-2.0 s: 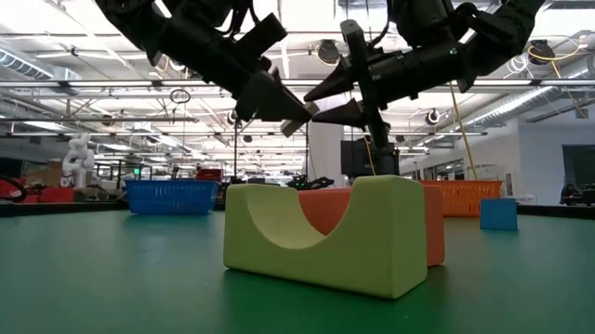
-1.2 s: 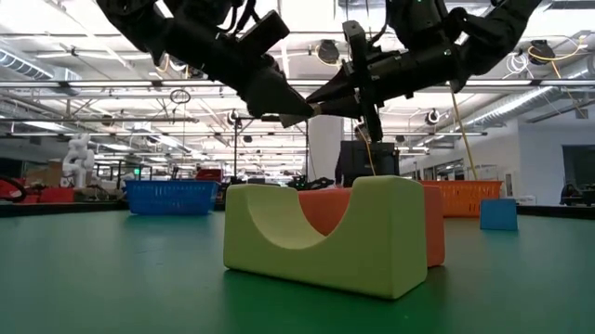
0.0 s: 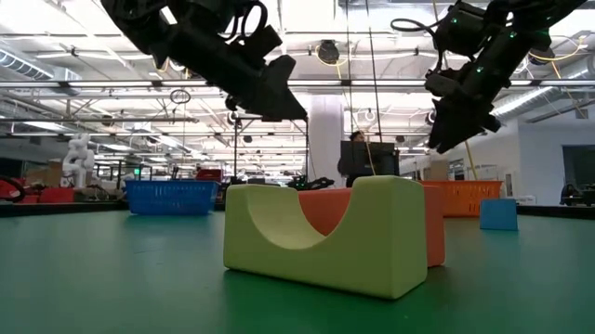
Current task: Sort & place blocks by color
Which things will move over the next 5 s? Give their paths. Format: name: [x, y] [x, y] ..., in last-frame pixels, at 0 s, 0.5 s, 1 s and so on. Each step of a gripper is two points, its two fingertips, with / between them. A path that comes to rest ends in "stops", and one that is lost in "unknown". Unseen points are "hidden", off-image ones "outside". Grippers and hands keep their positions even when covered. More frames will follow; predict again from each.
blue wedge block: [498, 214] [498, 214] [498, 214] [498, 214] [498, 214] [498, 214] [498, 214] [505, 215] [510, 216] [491, 195] [473, 185]
robot's left gripper: [297, 116]/[306, 114] [300, 122]/[308, 119] [292, 137]/[300, 134] [291, 139]/[299, 135] [291, 139]/[299, 135] [291, 138]/[300, 134] [291, 138]/[300, 133] [291, 138]/[300, 133] [292, 137]/[301, 132] [295, 134]/[303, 129] [298, 129]/[305, 123]
robot's right gripper: [430, 147]/[438, 151] [424, 131]/[437, 151] [464, 70]/[431, 111] [446, 53]/[413, 87] [527, 160]/[462, 158] [536, 221]/[465, 211] [535, 228]/[476, 225] [514, 226]/[496, 227] [503, 224]/[498, 225] [485, 189]/[484, 190] [456, 160]/[455, 160]

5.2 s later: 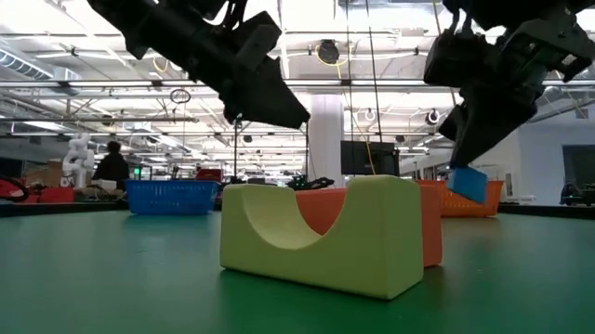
blue wedge block: [467, 184] [437, 171] [434, 182] hidden hidden hidden [382, 162] [380, 156] [381, 150] hidden hidden
robot's left gripper: [301, 126]/[308, 120] [350, 150]/[357, 143] [354, 158]/[361, 153] [353, 170]/[359, 163] [366, 161]/[384, 146] [378, 173]/[395, 161] [376, 182]/[385, 175] [382, 173]/[384, 171] [374, 172]/[376, 169] [185, 78]/[184, 70] outside
robot's right gripper: [455, 166]/[455, 166] [428, 154]/[428, 154] [426, 166]/[426, 166] [412, 166]/[412, 166] [399, 178]/[399, 178] [385, 161]/[385, 161] [375, 145]/[375, 145] [382, 143]/[380, 145] [408, 135]/[400, 150] [374, 140]/[376, 146] [357, 146]/[361, 148]

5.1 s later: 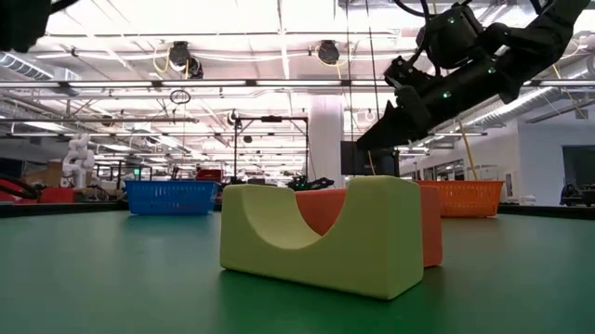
robot's left gripper: outside outside outside [291, 66]/[301, 39] [312, 43]/[322, 22] [311, 54]/[321, 40] [312, 116]/[322, 112] [282, 147]/[292, 143] [275, 152]/[286, 148] [270, 156]/[281, 153] [270, 156]/[280, 153]
robot's right gripper: [357, 145]/[360, 147] [358, 148]/[362, 150] [359, 149]/[363, 151] [359, 151]/[364, 153] [359, 150]/[364, 153] [359, 150]/[365, 153] [347, 147]/[352, 144] [326, 181]/[330, 177] [321, 196]/[322, 194] [322, 210]/[323, 207] [324, 211]/[325, 210]

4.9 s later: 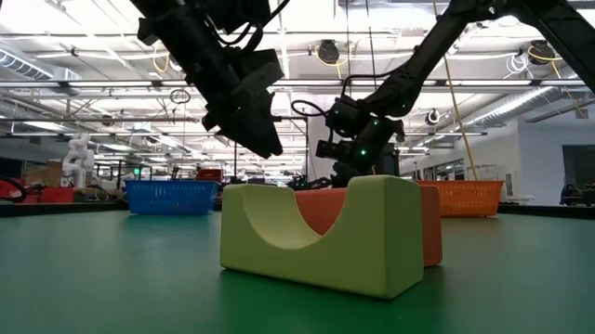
blue cylinder block: hidden [317, 185] [330, 131] [335, 94] [328, 77] [327, 79] [290, 111] [104, 48] hidden hidden hidden
robot's left gripper: [270, 156]/[280, 153] [270, 156]/[284, 150] [307, 125]/[320, 111] [321, 97]/[335, 80] [329, 89]/[342, 68] [333, 82]/[339, 72] [307, 116]/[314, 106] [166, 68]/[172, 37] outside outside outside
robot's right gripper: [326, 212]/[327, 211] [318, 182]/[317, 179] [332, 136]/[329, 130] [340, 96]/[338, 90] [328, 76]/[327, 70] [331, 78]/[328, 71] [362, 74]/[349, 86] [441, 6]/[408, 72] outside/[397, 44] [377, 18]/[362, 96] [379, 22]/[372, 114]

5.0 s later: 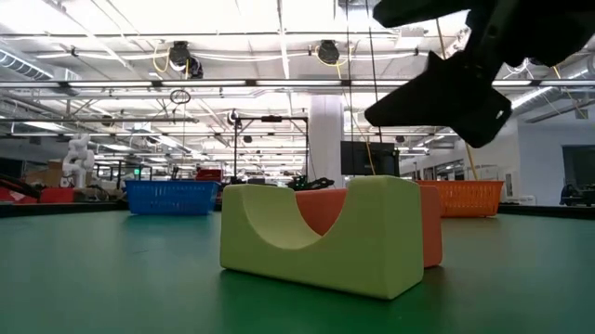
orange arch block: [367, 226] [367, 226] [369, 230] [380, 231] [386, 206] [388, 162] [395, 129] [406, 103] [423, 144] [439, 185] [452, 218]
robot's left gripper: outside outside outside outside outside outside outside [209, 21]/outside [251, 50]/[258, 33] [295, 38]/[299, 37] [309, 55]/[315, 46]
robot's right gripper: [379, 22]/[372, 114] [356, 87]/[356, 156] [331, 185]/[337, 196] [361, 224]/[360, 220] [425, 299]/[412, 277] [398, 248]/[393, 245] [377, 126]/[378, 126] [401, 110]/[405, 110] [384, 91]/[387, 99] [388, 40]/[383, 67] [418, 100]/[412, 124]

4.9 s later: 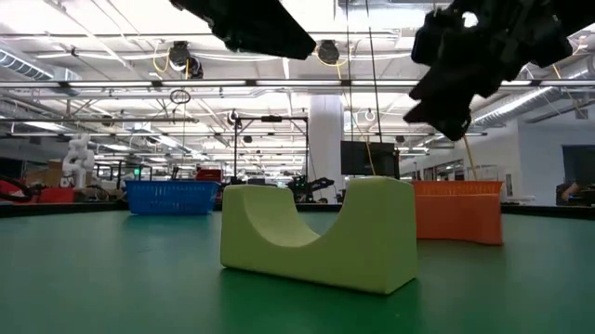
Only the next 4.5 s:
orange arch block: [452, 218] [452, 218] [448, 217] [443, 216] [443, 212] [397, 109] [364, 48] [362, 37] [360, 25] [338, 29]
robot's left gripper: [307, 54]/[313, 48] [318, 81]/[319, 66] [316, 80]/[316, 63] [308, 67]/[306, 43] [308, 67]/[306, 44] [311, 104]/[318, 91] [308, 104]/[319, 94] [346, 16]/outside outside [345, 26]/[349, 20]
robot's right gripper: [412, 97]/[407, 117] [440, 124]/[425, 160] [456, 189]/[425, 208] [410, 223]/[401, 224] [412, 206]/[409, 208] [384, 101]/[383, 103] [359, 46]/[357, 49] [353, 5]/[351, 9] outside outside/[381, 29]

